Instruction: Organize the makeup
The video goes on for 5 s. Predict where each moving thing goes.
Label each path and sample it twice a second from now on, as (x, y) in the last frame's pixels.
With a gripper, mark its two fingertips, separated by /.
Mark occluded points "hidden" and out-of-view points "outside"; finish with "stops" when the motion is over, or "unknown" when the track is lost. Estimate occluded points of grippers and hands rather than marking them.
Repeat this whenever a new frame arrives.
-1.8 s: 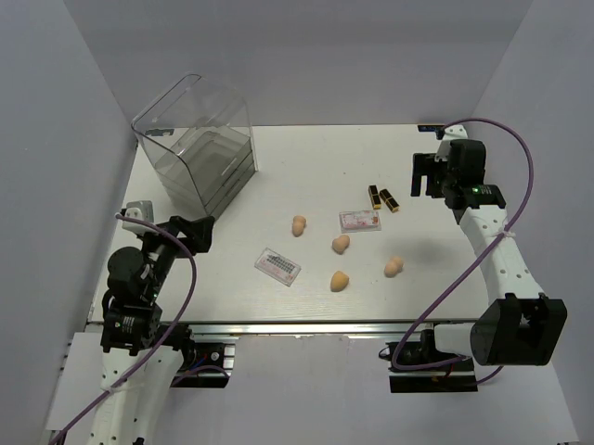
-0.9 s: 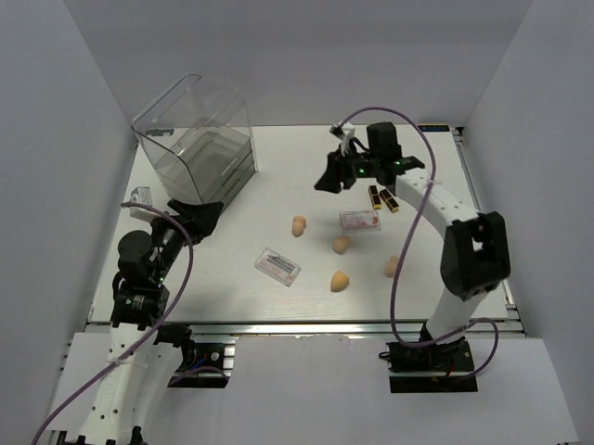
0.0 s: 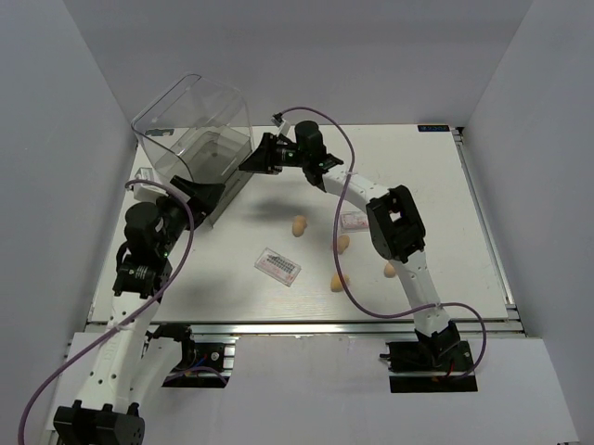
robot's left gripper: (206, 200)/(222, 185) (192, 201)/(208, 182) (191, 201)/(207, 182) (190, 203)/(206, 183) (194, 203)/(209, 184) (196, 204)/(212, 184) (195, 204)/(212, 185) (196, 204)/(214, 186) (197, 204)/(215, 187) (198, 199)/(217, 183) (203, 186)/(223, 171)
robot's right gripper: (241, 166)/(246, 168) (232, 168)/(238, 171) (227, 172)/(233, 175) (226, 173)/(231, 176) (223, 163)/(228, 166) (226, 164)/(226, 164) (231, 162)/(231, 162) (237, 157)/(237, 157) (239, 155)/(239, 156) (241, 150)/(241, 150) (242, 143)/(242, 144)

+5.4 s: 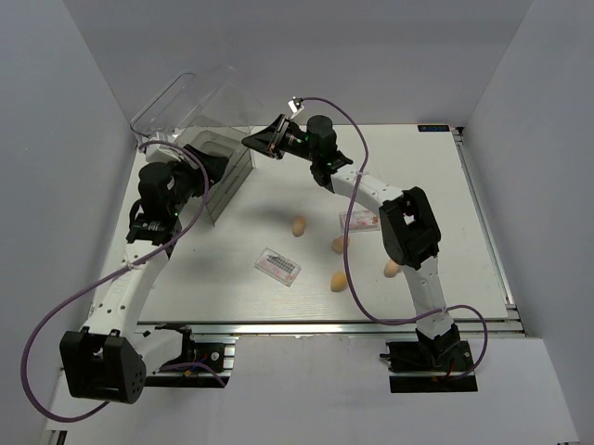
peach gourd-shaped makeup sponge: (299, 225) (299, 225) (299, 225) (299, 225) (299, 225) (299, 225) (299, 225) (298, 225) (288, 211) (260, 182) (230, 160)
robot's left gripper: (210, 170)/(226, 159) (220, 161)/(233, 152) (220, 153)/(229, 144) (216, 146)/(223, 136) (214, 145)/(220, 135) (213, 145)/(219, 134) (213, 146)/(219, 135) (213, 148)/(219, 137) (212, 145)/(218, 134) (211, 142)/(216, 131) (210, 139)/(214, 127)
robot's right gripper: (243, 141)/(243, 141) (243, 138)/(245, 140) (268, 145)/(274, 145) (346, 174)/(362, 169) (364, 209)/(376, 199) (309, 201)/(324, 195) (292, 216)/(308, 216) (294, 221)/(307, 221) (291, 216)/(291, 216) (256, 145)/(256, 145) (230, 154)/(230, 154)

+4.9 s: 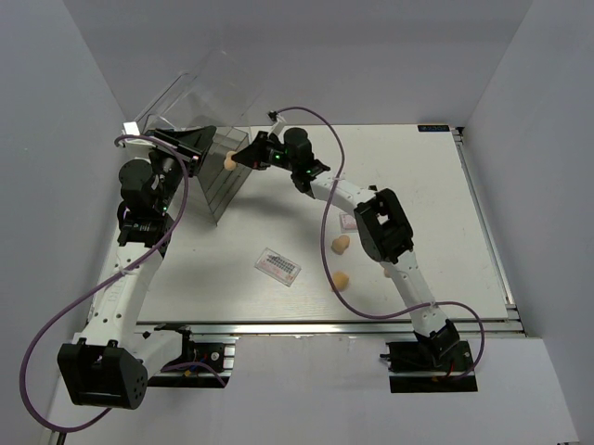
peach gourd-shaped makeup sponge: (232, 160) (217, 156) (213, 162) (225, 146) (224, 159) stops
peach gourd-shaped makeup sponge: (341, 244) (341, 244) (341, 244) (341, 244) (341, 244) hidden hidden hidden (252, 160) (224, 164) (209, 168)
robot's right gripper: (234, 157)/(234, 157) (218, 148)/(218, 148) (208, 157)/(218, 151) (241, 174)/(242, 173) (302, 222)/(313, 207) (338, 245)/(344, 234) (337, 252)/(343, 241) (327, 238)/(327, 238) (260, 166)/(260, 166) (223, 164)/(223, 164) (207, 166)/(210, 162)

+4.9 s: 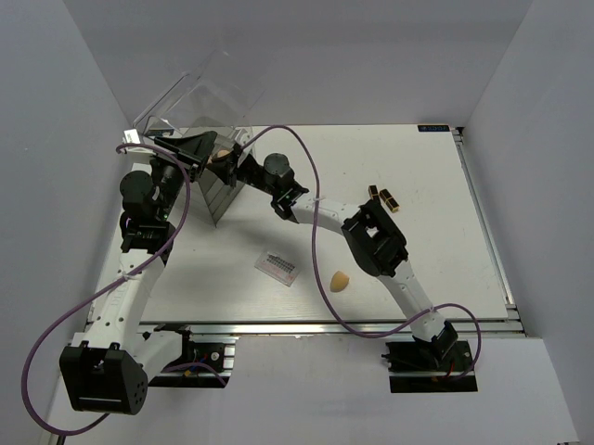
peach gourd-shaped makeup sponge: (210, 165) (204, 182) stops
orange teardrop makeup sponge: (340, 281) (340, 281) (340, 281) (340, 281) (340, 281) (340, 281) (341, 284) (297, 237) (250, 196) (210, 177) hidden
robot's right gripper: (207, 164)/(209, 161) (207, 177)/(216, 164) (252, 193)/(253, 186) (315, 264)/(311, 246) (342, 283)/(338, 267) (338, 283)/(335, 271) (338, 283)/(338, 283) (291, 232)/(291, 232) (243, 186)/(243, 186) (211, 177)/(211, 177) (204, 173)/(208, 167)

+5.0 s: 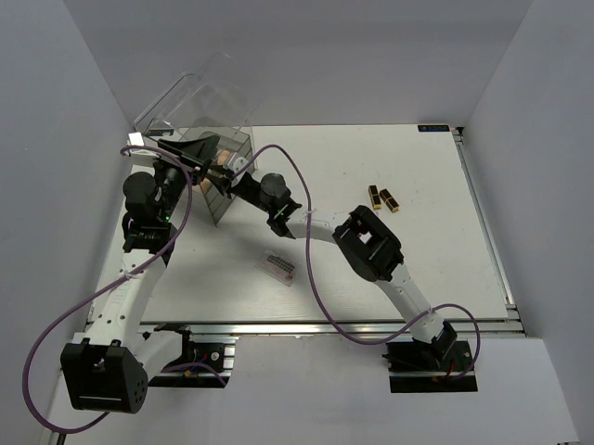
peach gourd-shaped makeup sponge: hidden hidden (394, 266) (394, 266) hidden hidden (364, 228) hidden hidden hidden hidden
robot's right gripper: (204, 173)/(208, 167) (208, 172)/(211, 167) (281, 182)/(283, 174) (363, 262)/(357, 247) (394, 282)/(387, 269) (392, 274)/(386, 263) (379, 255)/(379, 255) (290, 194)/(290, 194) (233, 159)/(233, 159) (212, 158)/(213, 156) (209, 168)/(217, 154)

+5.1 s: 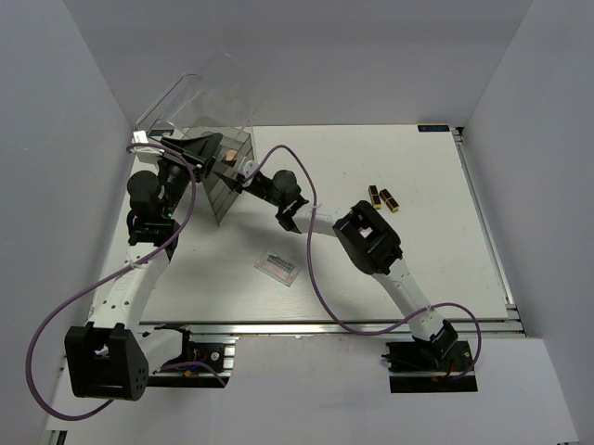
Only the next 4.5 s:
robot's left gripper: (219, 144)/(220, 134) (219, 151)/(221, 141) (220, 162)/(223, 151) (219, 160)/(223, 149) (217, 169)/(225, 151) (206, 199)/(206, 199) (197, 208)/(210, 192) (202, 199)/(214, 185) stops
robot's right gripper: (213, 170)/(218, 161) (258, 164)/(258, 164) (239, 152)/(239, 152) (242, 164)/(242, 164) (238, 152)/(238, 152) (242, 165)/(242, 165) (245, 185)/(252, 179) (245, 187)/(251, 189) (236, 175)/(241, 179) (234, 177)/(240, 181)

